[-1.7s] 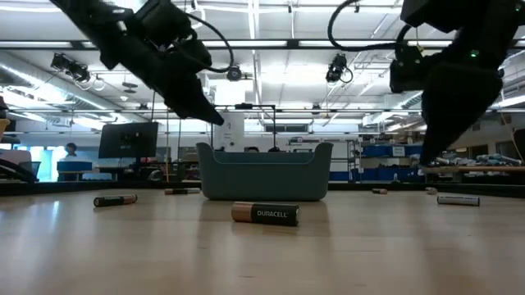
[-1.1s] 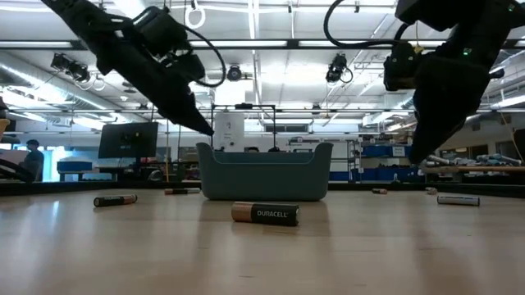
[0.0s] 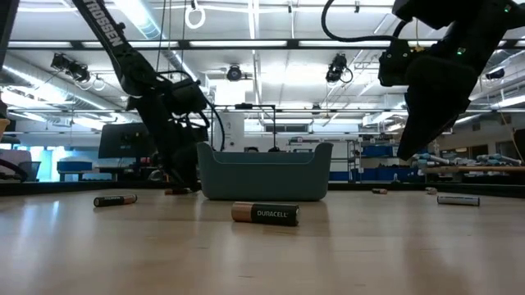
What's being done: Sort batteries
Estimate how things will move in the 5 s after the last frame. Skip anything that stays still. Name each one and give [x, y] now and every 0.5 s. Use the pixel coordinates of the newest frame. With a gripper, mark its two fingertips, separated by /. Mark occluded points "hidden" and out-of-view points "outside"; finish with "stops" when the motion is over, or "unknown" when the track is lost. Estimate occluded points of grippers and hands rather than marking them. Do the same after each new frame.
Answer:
small grey battery: [191, 190] [189, 190] [183, 190] [176, 189] [171, 188] [167, 188] stops
robot's left gripper: [189, 190]/[195, 190] [191, 198]/[192, 199] [188, 187]/[188, 187] [182, 161]/[183, 161] [172, 184]/[179, 186] [169, 184]/[176, 188] [174, 170]/[177, 173] [164, 160]/[164, 160] [160, 159]/[160, 159] [178, 173]/[178, 174] [172, 173]/[172, 173]
robot's right gripper: [401, 157]/[403, 159] [395, 155]/[397, 156] [395, 155]/[397, 156] [395, 155]/[397, 156] [388, 151]/[390, 153] stops

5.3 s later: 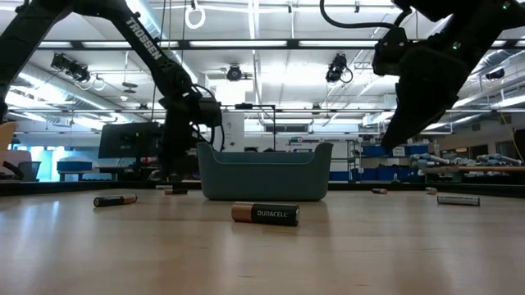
small grey battery: [164, 187] [164, 187] [164, 187] [161, 187] [160, 187] [160, 187] [159, 188] [154, 188] [148, 189] [145, 189] [144, 189]
robot's left gripper: [165, 175]/[165, 175] [167, 175]/[167, 175] [168, 185]/[169, 185] [164, 184]/[164, 185] [162, 181]/[163, 182] [165, 186]/[166, 187] [177, 183]/[177, 184] [174, 169]/[174, 169] [161, 175]/[161, 176] [153, 187]/[150, 191] [149, 192]/[146, 195]

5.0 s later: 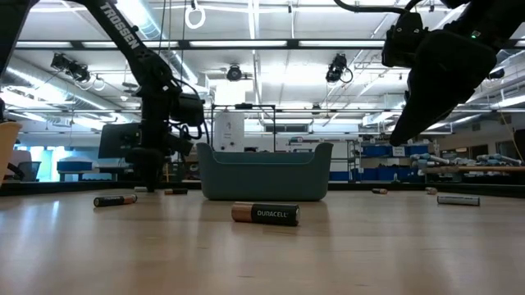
small grey battery: [144, 189] [143, 189] [154, 189] [151, 188] [145, 188] [146, 188] [146, 188] [147, 188] [148, 188] stops
robot's left gripper: [149, 192]/[146, 195] [148, 195]/[148, 195] [161, 186]/[161, 186] [163, 169]/[163, 170] [147, 184]/[151, 188] [145, 188]/[149, 193] [146, 189]/[149, 194] [145, 193]/[147, 196] [146, 195]/[147, 196] [148, 195]/[150, 197] [153, 192]/[153, 193]

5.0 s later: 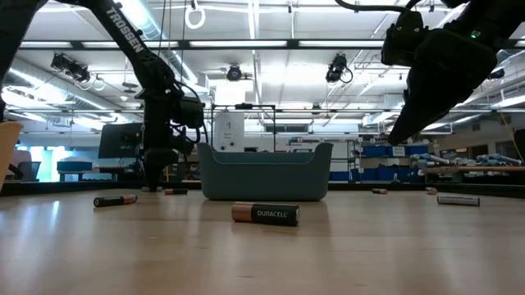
small grey battery: [152, 189] [170, 158] [212, 119] [309, 172] [386, 195] hidden hidden hidden hidden hidden hidden
silver battery: [459, 201] [459, 201] [459, 201] [459, 201] [459, 201] [459, 201] [459, 201] [459, 201] [459, 201] [451, 193] [430, 175]
robot's left gripper: [153, 192]/[153, 193] [173, 159]/[173, 160] [213, 117]/[213, 117] [244, 105]/[244, 105] [248, 95]/[248, 95] [247, 97]/[247, 97] [251, 93]/[251, 93] [265, 107]/[265, 107] [267, 101]/[267, 101] stops
robot's right gripper: [392, 142]/[391, 144] [391, 141]/[390, 143] [389, 140]/[388, 142] [373, 142]/[375, 142] [381, 171]/[377, 169] [412, 197]/[405, 194] [399, 152]/[402, 155] [421, 155]/[424, 160] [460, 187]/[460, 187] [480, 210]/[480, 209] [466, 204]/[466, 204]

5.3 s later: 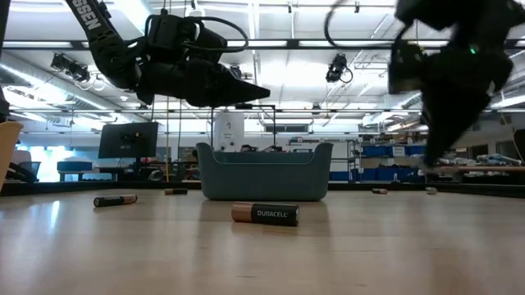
silver battery: [418, 164] [352, 157] [285, 151] hidden hidden hidden hidden hidden hidden hidden hidden
black and copper Duracell battery: [265, 214] [265, 214] [265, 214] [265, 214] [265, 214] [265, 214] [265, 214] [265, 214] [265, 214] [265, 214] [282, 213]
robot's left gripper: [269, 93]/[269, 93] [248, 72]/[248, 72] [240, 77]/[240, 77] [240, 78]/[240, 78] [241, 85]/[241, 85] [239, 101]/[239, 101] [223, 112]/[222, 112] [148, 96]/[148, 96] [158, 64]/[157, 64] outside outside
robot's right gripper: [428, 166]/[428, 166] [322, 92]/[323, 93] [295, 150]/[296, 150] [292, 165]/[293, 165] [362, 117]/[362, 118] [382, 144]/[382, 144] [358, 181]/[358, 181] [330, 153]/[329, 153] [272, 129]/[275, 137] [266, 200]/[279, 202] [281, 227]/[285, 225]

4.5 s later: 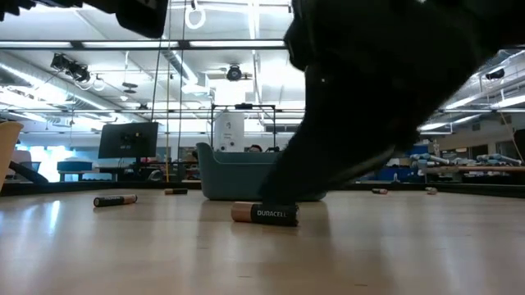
black and copper Duracell battery: [265, 214] [282, 213] [352, 107] hidden hidden hidden hidden hidden hidden hidden hidden
robot's left gripper: outside outside outside outside outside outside [144, 25]/[143, 24] [129, 127]/[129, 126] [119, 187]/[122, 189] [110, 187]/[116, 191] [103, 202]/[108, 207]
robot's right gripper: [266, 200]/[279, 202] [281, 227]/[285, 225] [328, 127]/[329, 130] outside outside outside outside outside [483, 48]/[483, 48] stops

